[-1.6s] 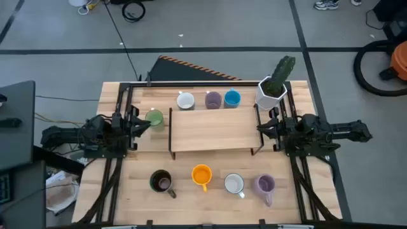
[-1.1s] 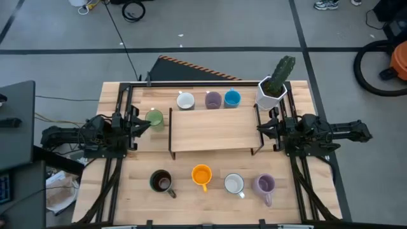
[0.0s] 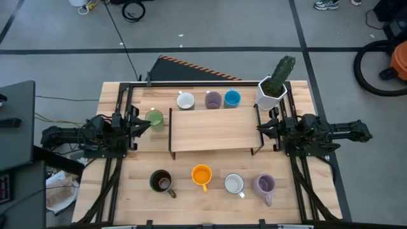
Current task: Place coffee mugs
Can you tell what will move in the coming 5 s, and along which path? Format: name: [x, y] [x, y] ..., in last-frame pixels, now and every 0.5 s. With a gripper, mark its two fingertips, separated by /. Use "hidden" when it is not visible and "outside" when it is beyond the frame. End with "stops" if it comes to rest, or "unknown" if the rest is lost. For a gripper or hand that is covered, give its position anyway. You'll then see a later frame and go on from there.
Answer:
robot's left gripper: [150, 123]/[150, 124] [150, 123]/[150, 124] [150, 123]/[150, 124] [135, 114]/[134, 115] [131, 97]/[130, 98] [140, 87]/[140, 87] [145, 82]/[145, 82] [154, 80]/[155, 81] [160, 83]/[160, 84] [160, 81]/[162, 83] [161, 93]/[161, 97]
robot's right gripper: [256, 127]/[256, 126] [256, 127]/[256, 126] [263, 115]/[263, 114] [277, 96]/[276, 96] [283, 91]/[282, 91] [273, 86]/[273, 85] [251, 79]/[252, 78] [243, 77]/[244, 76] [247, 103]/[247, 102] [252, 139]/[252, 137] [262, 175]/[261, 173]

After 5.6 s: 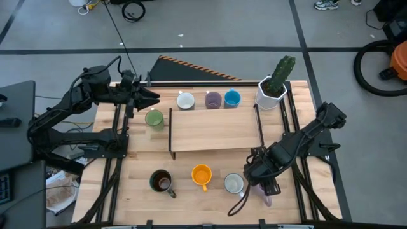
large lavender mug: [264, 187] [264, 187] [264, 187] [264, 188] [265, 185] [254, 172] [239, 146] [246, 136] [249, 135] stops
robot's right gripper: [263, 182]/[260, 172] [264, 181]/[261, 174] [263, 179]/[261, 175] [262, 178]/[261, 177] [263, 175]/[263, 174] [252, 161]/[252, 160] [240, 132]/[239, 131] [246, 123]/[246, 122] [252, 125]/[251, 124] [252, 124]/[251, 122] [249, 125]/[247, 120]

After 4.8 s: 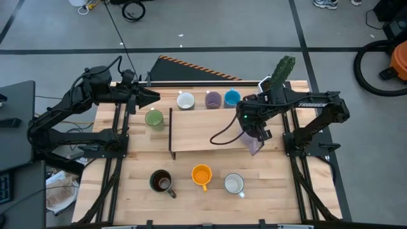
blue mug: [232, 99] [232, 99] [232, 99] [232, 99] [232, 99] [232, 99] [232, 99] [233, 98] [237, 93] [242, 90] [245, 95]
robot's left gripper: [160, 95]/[160, 98] [160, 95]/[160, 98] [160, 92]/[161, 95] [162, 88]/[163, 91] [164, 85]/[166, 87] [166, 90]/[168, 93] [166, 92]/[168, 95] [166, 93]/[168, 96] [166, 93]/[168, 96] [166, 93]/[168, 96] [165, 89]/[167, 91]
robot's right gripper: [250, 125]/[249, 122] [249, 122]/[248, 115] [243, 106]/[244, 100] [234, 92]/[234, 86] [233, 92]/[234, 87] [226, 101]/[228, 97] [225, 106]/[227, 102] [229, 109]/[230, 107] [232, 104]/[233, 104] [240, 96]/[240, 95] [244, 101]/[244, 101]

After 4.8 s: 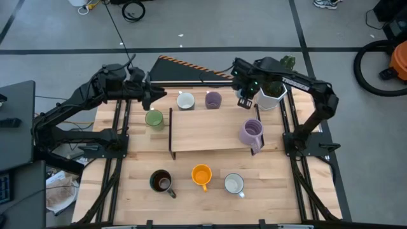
blue mug: [245, 90] [245, 103] [244, 107] [244, 110] [243, 114] [243, 114] [243, 114] [244, 114] [244, 114] [246, 114] [249, 113]
robot's right gripper: [244, 96]/[244, 96] [246, 107]/[246, 107] [245, 110]/[245, 109] [243, 116]/[244, 115] [243, 118]/[243, 117] [243, 119]/[243, 118] [243, 122]/[243, 119] [241, 118]/[241, 114] [227, 109]/[228, 105] [227, 113]/[228, 109] [232, 113]/[232, 109]

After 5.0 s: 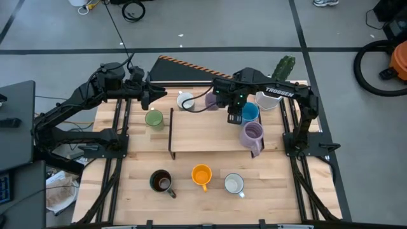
robot's right gripper: [232, 113]/[232, 109] [233, 109]/[234, 105] [234, 104]/[236, 101] [236, 101]/[237, 98] [238, 100]/[239, 97] [239, 98]/[241, 95] [240, 100]/[241, 96] [241, 99]/[242, 96] [236, 104]/[237, 101] [238, 100]/[238, 97] [236, 96]/[237, 93]

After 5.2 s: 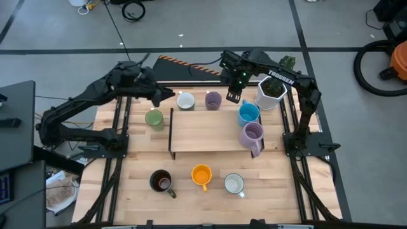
robot's left gripper: [174, 92]/[176, 94] [185, 83]/[187, 85] [185, 81]/[188, 83] [185, 81]/[188, 84] [169, 82]/[172, 86] [161, 83]/[163, 87] [156, 85]/[159, 87] stops
robot's right gripper: [231, 94]/[232, 92] [229, 76]/[230, 73] [227, 74]/[228, 72] [226, 74]/[227, 71] [221, 79]/[222, 77] [211, 83]/[212, 81] [207, 93]/[208, 91] [208, 99]/[210, 93] [209, 101]/[210, 95] [210, 108]/[212, 102] [211, 110]/[212, 105]

